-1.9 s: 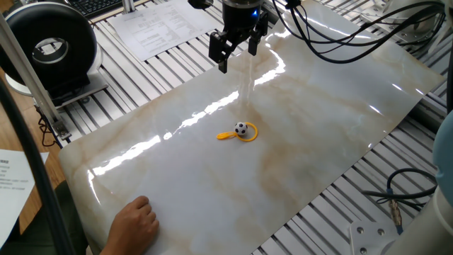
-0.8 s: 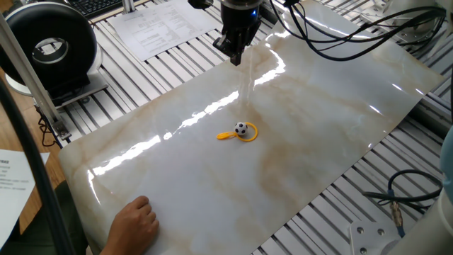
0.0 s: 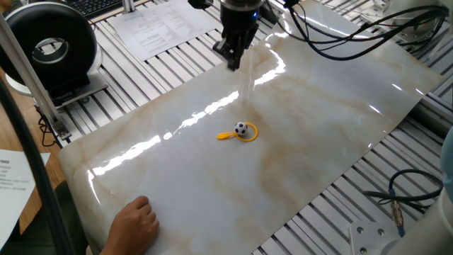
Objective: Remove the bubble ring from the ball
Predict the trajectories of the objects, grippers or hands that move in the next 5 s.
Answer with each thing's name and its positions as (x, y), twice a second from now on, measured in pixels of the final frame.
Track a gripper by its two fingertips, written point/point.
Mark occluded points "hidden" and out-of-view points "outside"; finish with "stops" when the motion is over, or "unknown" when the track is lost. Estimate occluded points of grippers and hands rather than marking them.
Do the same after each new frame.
gripper: (226, 72)/(235, 65) (212, 92)/(219, 82) (212, 115)/(216, 101) (218, 124)/(219, 109) (221, 125)/(223, 111) (223, 124)/(226, 111) (231, 127)/(232, 111) (226, 135)/(227, 120) (225, 140)/(226, 126) (223, 141)/(224, 127) (223, 141)/(223, 128)

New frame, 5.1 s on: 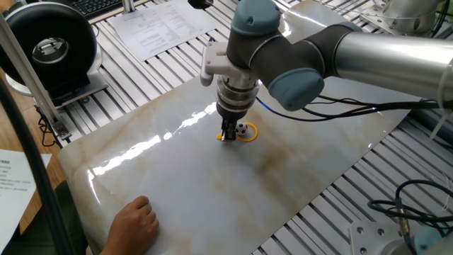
yellow bubble ring: (239, 133) (239, 133) (239, 134) (240, 136) (241, 133) (244, 127) (249, 114) (253, 101) (253, 106) (253, 113) (253, 119)
small soccer ball: (241, 129) (241, 129) (242, 130) (246, 132) (249, 135) (247, 138) (239, 141) (231, 145) stops
gripper: (222, 141)/(223, 128) (221, 141)/(222, 130) (221, 142)/(221, 131) (221, 139)/(221, 136) (223, 134)/(223, 134) (225, 126)/(225, 126) (230, 102)/(230, 101) (236, 95)/(236, 95) (237, 101)/(242, 98) stops

